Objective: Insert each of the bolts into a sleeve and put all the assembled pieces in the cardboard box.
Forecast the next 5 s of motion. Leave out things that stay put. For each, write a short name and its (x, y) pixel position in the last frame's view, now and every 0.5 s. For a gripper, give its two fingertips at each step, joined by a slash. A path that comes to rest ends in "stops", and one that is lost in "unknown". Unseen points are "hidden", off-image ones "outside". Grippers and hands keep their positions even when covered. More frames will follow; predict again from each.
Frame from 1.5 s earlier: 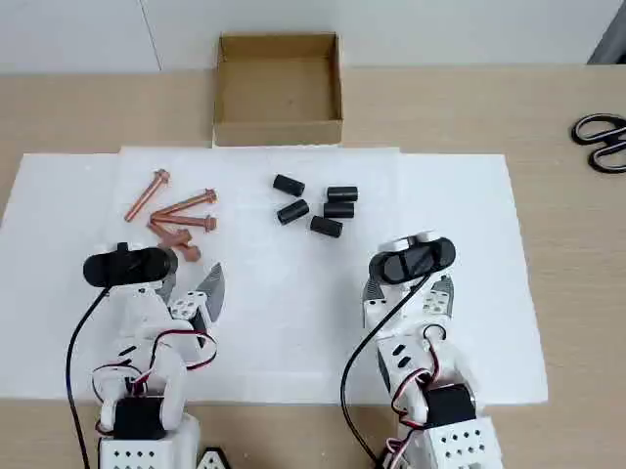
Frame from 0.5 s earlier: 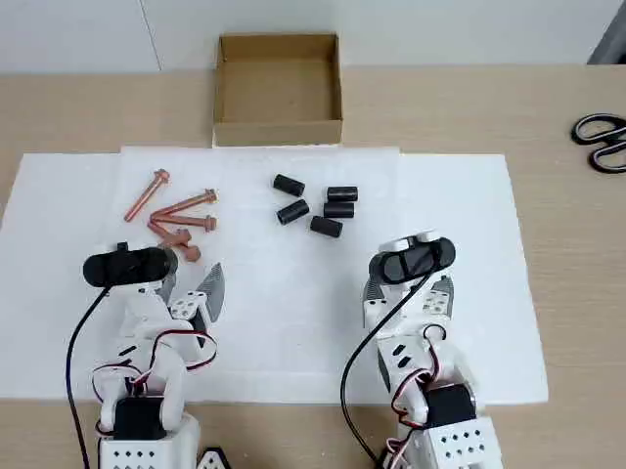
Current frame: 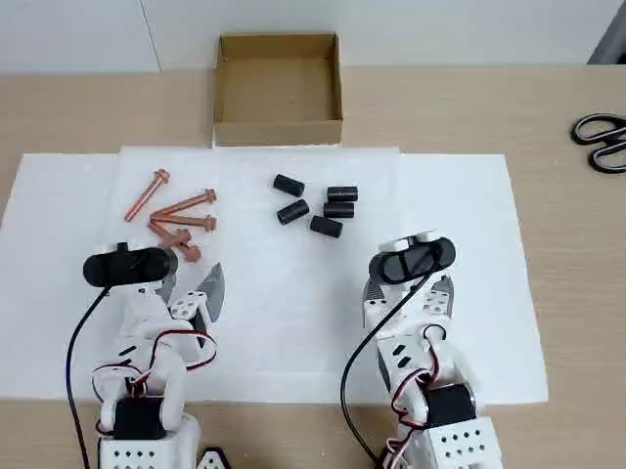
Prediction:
left gripper: (170, 250)/(219, 262) (150, 252)/(199, 260) (129, 254)/(179, 259) (108, 222)/(163, 221) (115, 217)/(165, 221) stops
right gripper: (375, 260)/(442, 258) (401, 252)/(477, 245) (426, 243)/(513, 233) (403, 206)/(485, 198) (324, 203)/(380, 189) (296, 215)/(345, 197) (298, 223)/(342, 205) (297, 218)/(342, 201) (298, 222)/(341, 205) (301, 225)/(336, 211) (305, 229)/(331, 218)

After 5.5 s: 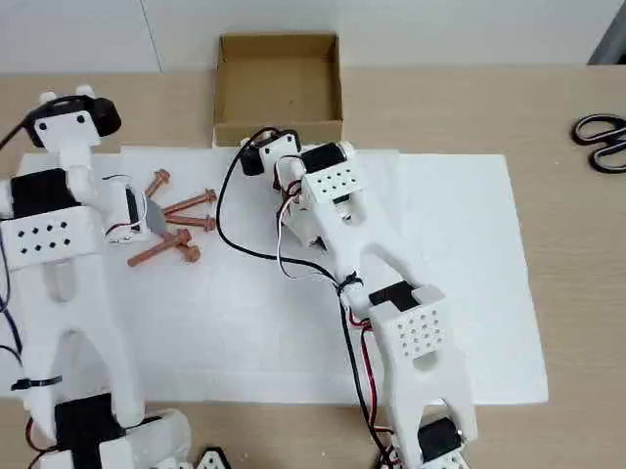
copper bolt: (147, 195) (146, 194) (146, 194) (146, 194) (146, 194) (146, 194) (146, 194) hidden hidden hidden (109, 145)
copper bolt: (185, 204) (184, 205) (184, 205) (184, 205) (184, 205) (184, 205) (182, 203) (179, 197) stops
copper bolt: (185, 221) (182, 222) (182, 222) (182, 222) (182, 222) (182, 222) (180, 219) (176, 213) stops
copper bolt: (174, 241) (169, 242) (169, 242) (169, 242) (169, 242) (169, 242) (167, 239) (162, 232) stops
copper bolt: (160, 248) (155, 248) (155, 248) (155, 248) (155, 248) (155, 248) (152, 245) (146, 236) stops
black sleeve: (320, 238) (317, 241) (341, 269) (346, 258) (350, 247) (354, 242) (357, 243) (357, 243) (357, 243) hidden hidden
black sleeve: (338, 210) hidden hidden hidden hidden hidden hidden (323, 228) stops
black sleeve: (342, 193) hidden hidden hidden hidden hidden hidden hidden hidden hidden (333, 205)
white paper sheet: (256, 262) (250, 267) (250, 267) (250, 267) (250, 267) (250, 267) (248, 265) (243, 262) stops
left gripper: (115, 217)/(164, 223) (115, 217)/(164, 223) (115, 219)/(165, 226) (117, 209)/(162, 222) (118, 199)/(159, 218) (124, 187)/(159, 209) (134, 177)/(160, 197) (140, 178)/(156, 190) (131, 167)/(142, 175) (112, 154)/(125, 158) (102, 154)/(117, 155)
right gripper: (307, 233)/(327, 224) (303, 235)/(322, 227) (330, 264)/(348, 257) (334, 253)/(352, 246) (338, 243)/(356, 236) (342, 237)/(361, 230) (345, 238)/(364, 232) (345, 238)/(364, 232) (345, 238)/(364, 232) (346, 227)/(365, 219) (348, 218)/(369, 209)

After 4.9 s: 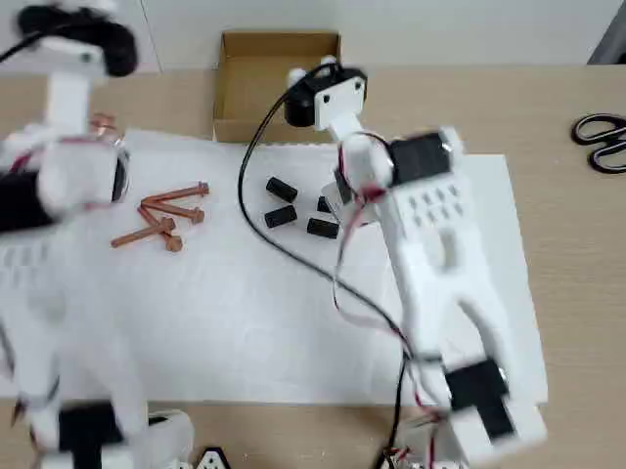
copper bolt: (103, 137) (132, 180) (209, 176) (248, 180) (286, 184) (317, 188) (322, 201) (325, 212) (326, 220) (326, 227) (326, 233)
black sleeve: hidden (365, 239) (360, 250) (351, 257) (342, 265) (335, 271) (339, 272) hidden hidden hidden hidden
left gripper: (96, 147)/(111, 148) (124, 186)/(141, 187) (202, 179)/(220, 182) (240, 182)/(259, 185) (279, 184)/(297, 187) (310, 187)/(328, 190) (316, 201)/(334, 204) (319, 212)/(338, 215) (320, 220)/(339, 223) (319, 226)/(338, 229) (318, 231)/(337, 235)
right gripper: (346, 211)/(367, 202) (354, 248)/(378, 235) (350, 260)/(373, 246) (340, 265)/(364, 253) (331, 270)/(355, 259) (323, 274)/(347, 264) (326, 277)/(350, 266) (322, 281)/(347, 269) stops

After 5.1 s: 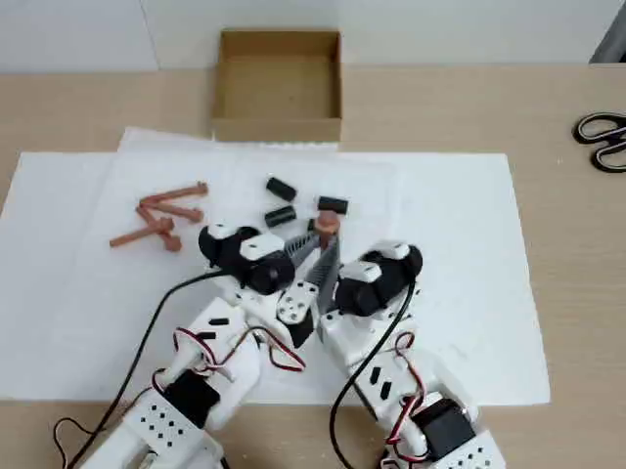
copper bolt: (326, 234) (325, 247) (324, 259) (324, 271) hidden hidden hidden hidden hidden hidden hidden
left gripper: (318, 233)/(336, 236) (313, 240)/(335, 253) (309, 248)/(333, 270) (304, 256)/(331, 286) (215, 259)/(239, 277) (125, 263)/(147, 268) (86, 282)/(108, 284) (88, 292)/(110, 295) (88, 292)/(110, 295) (83, 290)/(106, 293) (70, 285)/(97, 287)
right gripper: (318, 282)/(342, 271) (316, 284)/(340, 272) (313, 286)/(338, 273) (311, 287)/(335, 274) (324, 224)/(348, 213) (338, 161)/(361, 152) (337, 63)/(358, 57) (318, 64)/(338, 60) (311, 92)/(333, 86) (311, 89)/(353, 80) (317, 97)/(361, 87)

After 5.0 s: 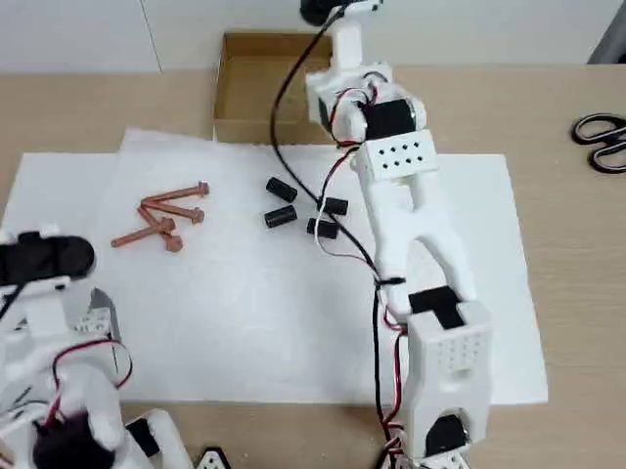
copper bolt: (159, 229) (159, 229) (159, 229) (159, 229) (159, 229) (159, 229) (159, 229) (159, 229) (159, 229) hidden (158, 215)
copper bolt: (144, 233) (144, 233) (144, 233) (144, 233) (144, 233) (144, 233) (144, 233) (144, 233) (144, 233) hidden (139, 214)
left gripper: (70, 285)/(97, 287) (76, 289)/(102, 292) (86, 290)/(110, 292) (86, 290)/(110, 292) (86, 290)/(110, 292) (86, 290)/(110, 292) (113, 236)/(136, 250) (141, 192)/(160, 217) (169, 178)/(182, 199) (183, 176)/(195, 194) (186, 176)/(193, 187)
right gripper: (317, 97)/(361, 87) (317, 168)/(361, 157) (302, 200)/(343, 184) (305, 210)/(339, 195) (309, 219)/(335, 207) (312, 229)/(332, 219) (321, 223)/(340, 213) (330, 222)/(349, 212) (342, 221)/(361, 211) stops

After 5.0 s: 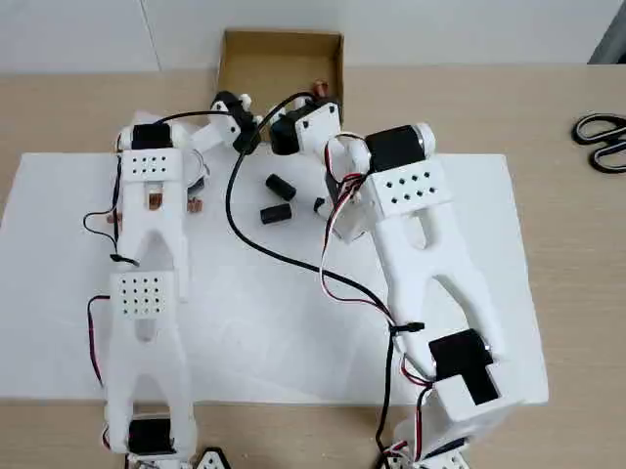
copper bolt: hidden hidden hidden hidden (169, 179) (236, 168) (282, 157) (300, 172) (319, 194) (324, 202) (326, 206)
black sleeve: hidden hidden hidden hidden (366, 223) (363, 239) (346, 256) (338, 260) (337, 263) (339, 266) (340, 268)
left gripper: (186, 176)/(193, 187) (186, 156)/(193, 167) (172, 167)/(183, 175) (158, 177)/(173, 182) (160, 183)/(179, 186) (227, 172)/(247, 175) (274, 158)/(295, 161) (292, 172)/(312, 175) (311, 194)/(331, 198) (316, 202)/(336, 206) (318, 206)/(337, 209)
right gripper: (342, 221)/(361, 211) (342, 221)/(361, 211) (348, 224)/(368, 213) (354, 227)/(375, 215) (357, 232)/(380, 220) (351, 244)/(376, 235) (333, 258)/(358, 251) (325, 263)/(351, 255) (325, 267)/(350, 258) (326, 270)/(351, 260) (328, 272)/(352, 262)

